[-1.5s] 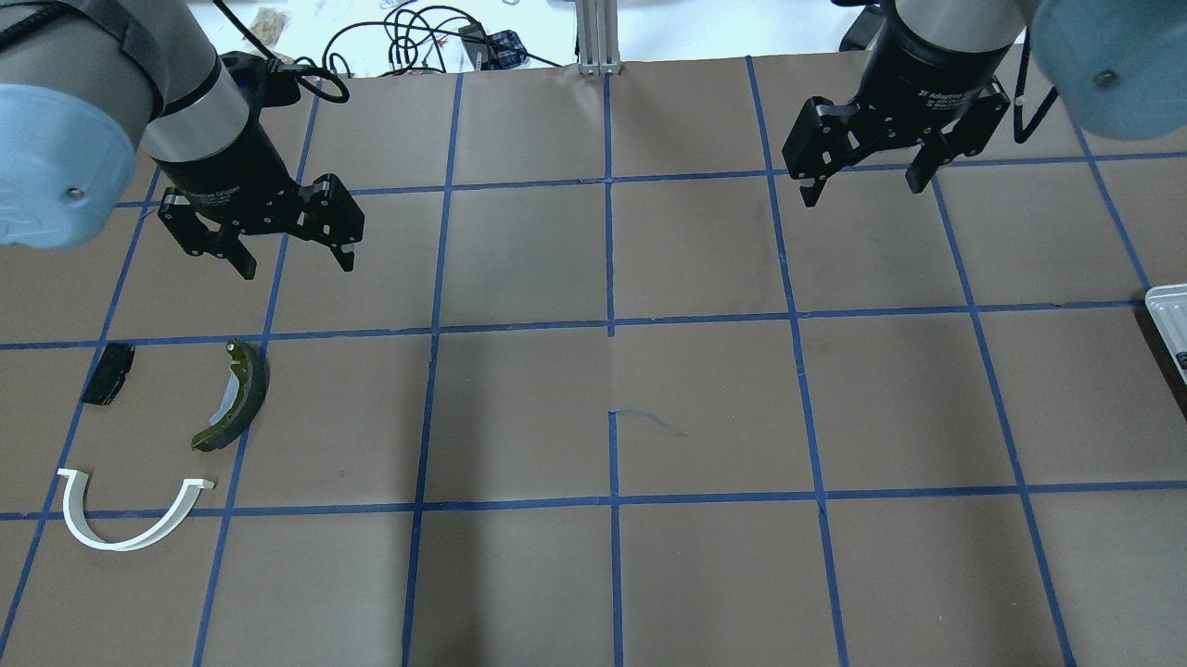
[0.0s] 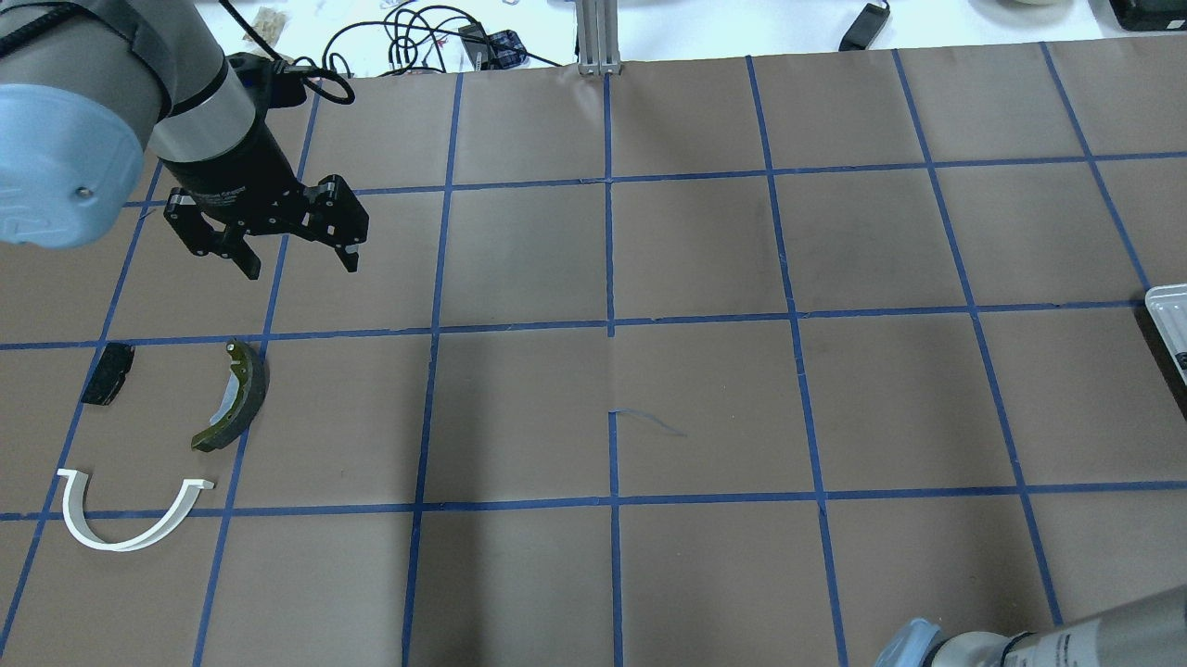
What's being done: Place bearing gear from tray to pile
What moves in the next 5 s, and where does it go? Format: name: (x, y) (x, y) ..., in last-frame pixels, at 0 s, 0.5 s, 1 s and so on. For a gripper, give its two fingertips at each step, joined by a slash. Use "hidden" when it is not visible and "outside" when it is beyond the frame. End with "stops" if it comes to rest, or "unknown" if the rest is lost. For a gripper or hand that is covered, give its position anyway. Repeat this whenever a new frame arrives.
robot's right gripper: outside outside outside outside outside outside outside outside outside (1172, 241)/outside (901, 219)/(920, 216)

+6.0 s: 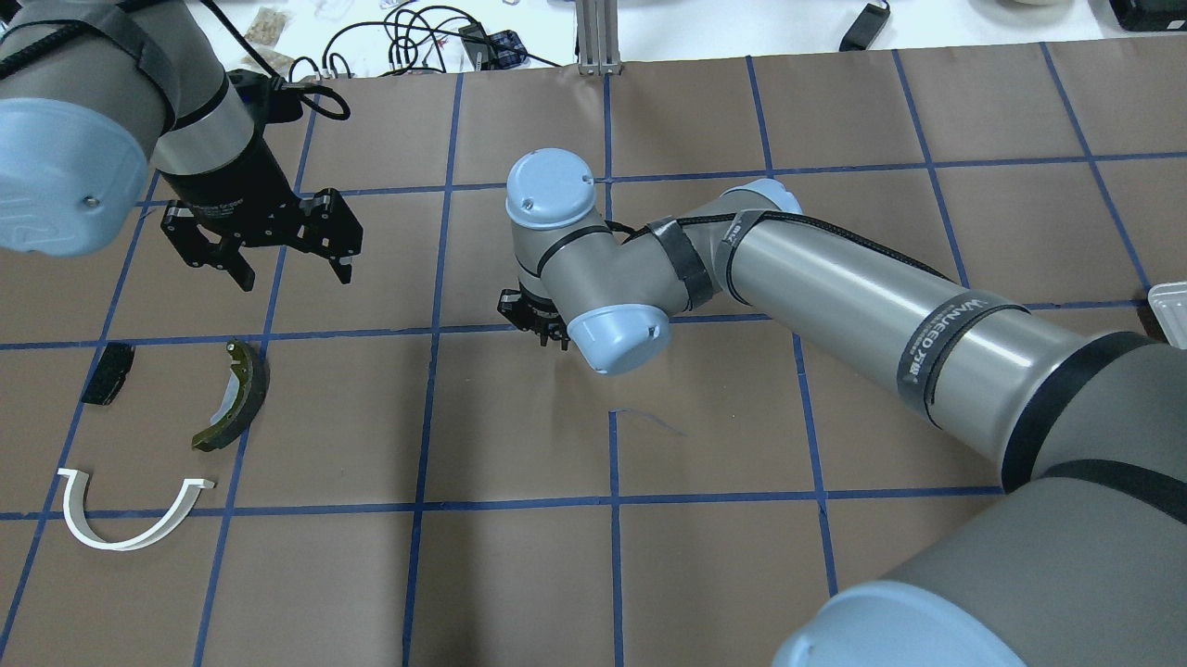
small black bearing gear: (551, 341) (547, 343) (543, 345) (543, 345) (543, 345) (543, 345) (543, 345) (543, 345) (507, 316) (375, 268) (255, 299)
robot's left gripper: (256, 284)/(345, 277) (267, 268)/(353, 260) (339, 257)/(419, 251) (455, 278)/(527, 274) (505, 308)/(571, 309) (516, 336)/(577, 337) (525, 347)/(566, 348) (534, 349)/(555, 350) (500, 313)/(516, 313) (374, 269)/(391, 269) (228, 297)/(246, 296)
robot's right gripper: (567, 341)/(584, 344) (590, 296)/(648, 299) (779, 220)/(844, 203) (1026, 228)/(1080, 192) outside outside outside outside outside outside outside

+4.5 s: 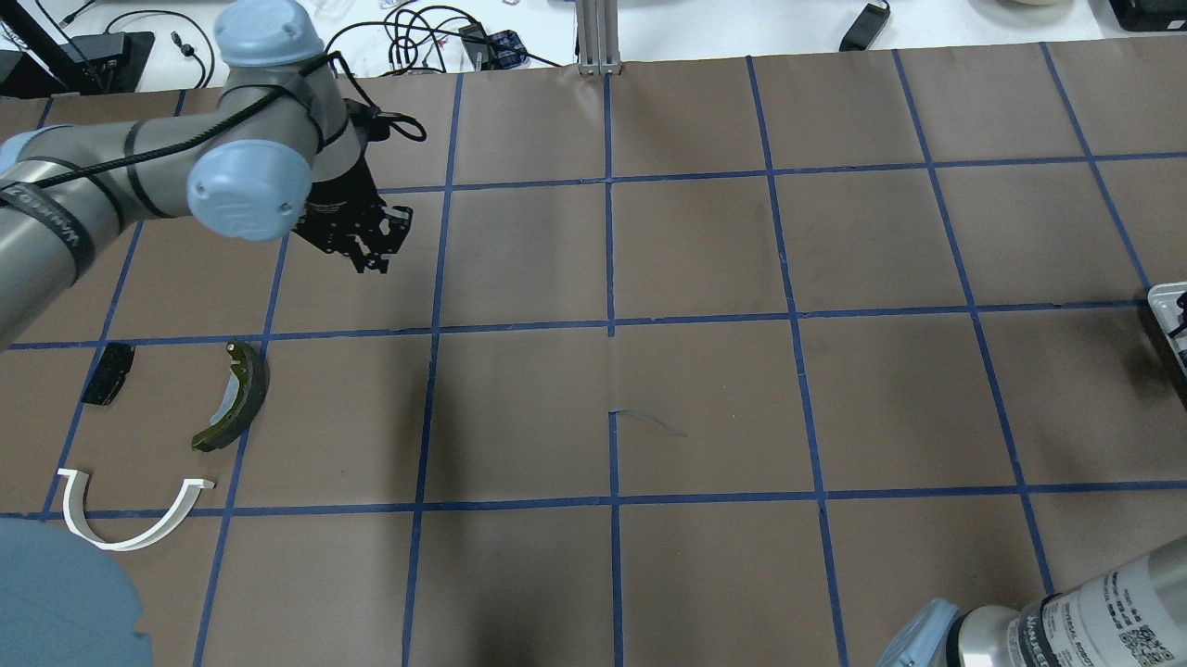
small black bearing gear: (371, 267) (252, 301) (156, 361) (179, 389) (184, 395) (190, 398) stops
small black bearing gear: hidden hidden hidden hidden (922, 250) hidden hidden (540, 389) stops
robot's left gripper: (369, 269)/(387, 269) (223, 299)/(241, 298) (152, 363)/(171, 362) (175, 392)/(193, 392) (179, 397)/(197, 396) (178, 399)/(201, 397) (151, 374)/(212, 370) (147, 303)/(220, 294) (269, 265)/(341, 253) (400, 278)/(469, 278) (482, 330)/(548, 331)
robot's right gripper: outside outside outside (1147, 265)/(1152, 249) (898, 251)/(910, 238) (704, 315)/(721, 309) (581, 374)/(598, 370) (552, 363)/(588, 358) (711, 235)/(782, 236) (930, 189)/(1014, 186) (886, 205)/(983, 203)

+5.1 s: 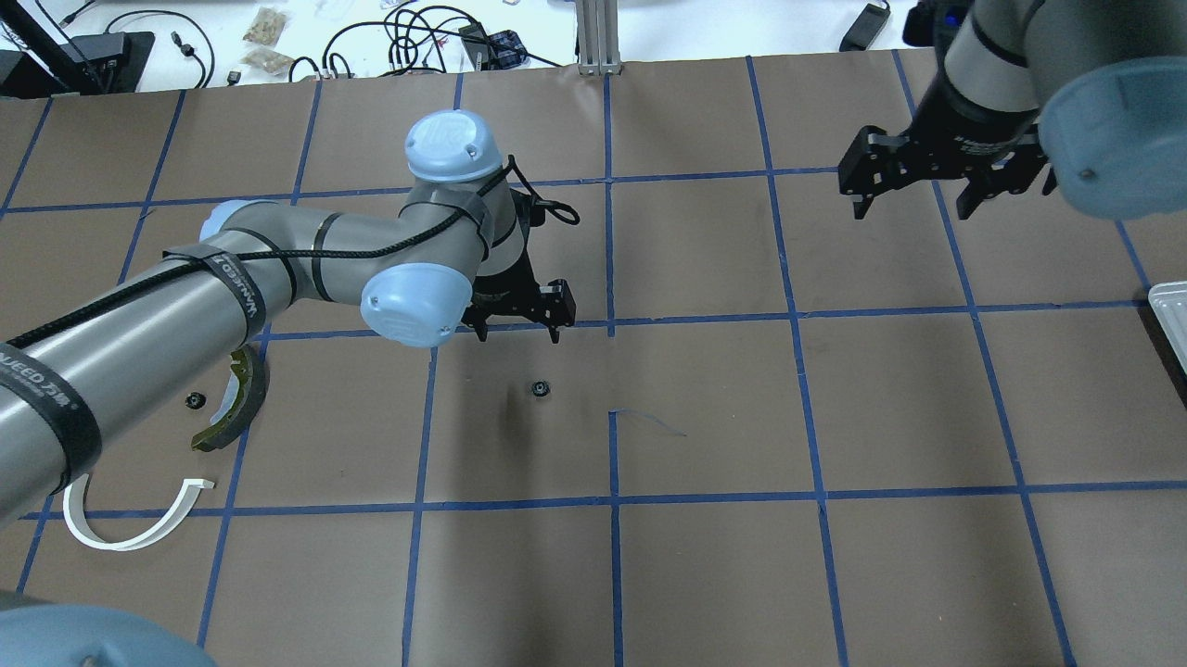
small black bearing gear: (540, 389) (540, 389) (540, 389) (540, 389) (538, 386) (504, 353) (418, 308) (304, 327) (189, 345) (144, 368) (163, 390)
robot's left gripper: (487, 336)/(553, 337) (512, 382)/(563, 385) (519, 393)/(558, 395) (521, 393)/(555, 395) (528, 394)/(548, 395) (511, 356)/(528, 357) (398, 291)/(414, 291) (209, 288)/(226, 288) (124, 330)/(140, 329) (142, 369)/(157, 369) (166, 395)/(180, 395)
robot's right gripper: (868, 210)/(965, 209) (808, 236)/(906, 228) (819, 224)/(919, 210) (821, 235)/(922, 216) (827, 248)/(924, 221) (821, 235)/(921, 215) stops

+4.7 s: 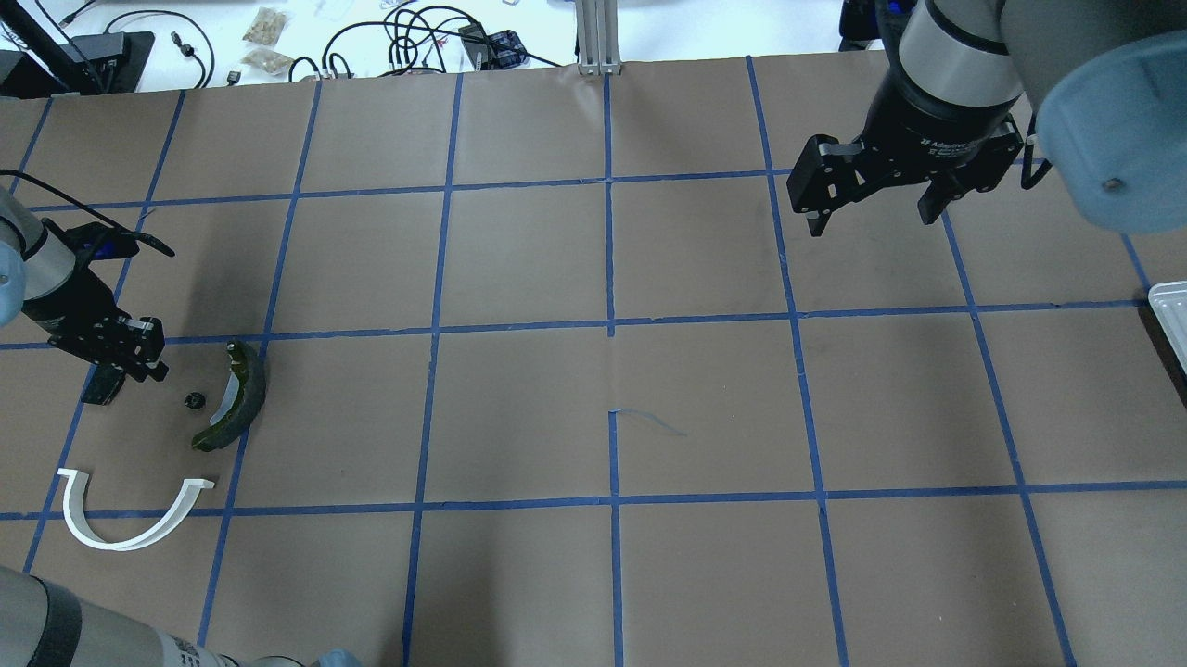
small black bearing gear: (150, 374) (169, 396) stops
robot's left gripper: (148, 376)/(163, 376) (168, 400)/(183, 399) (169, 401)/(183, 401) (161, 401)/(175, 402) (159, 400)/(176, 401) (142, 386)/(181, 386) (110, 299)/(180, 295) (185, 209)/(269, 210) (258, 211)/(346, 213) (253, 217)/(345, 221) (253, 231)/(345, 236)
robot's right gripper: (820, 229)/(924, 216) (821, 229)/(924, 216) (821, 229)/(924, 216) (821, 229)/(924, 215) (821, 229)/(924, 216) (821, 229)/(925, 216) (821, 229)/(924, 216) (822, 228)/(926, 215) (832, 218)/(937, 206) (832, 211)/(937, 202) (838, 208)/(943, 199)

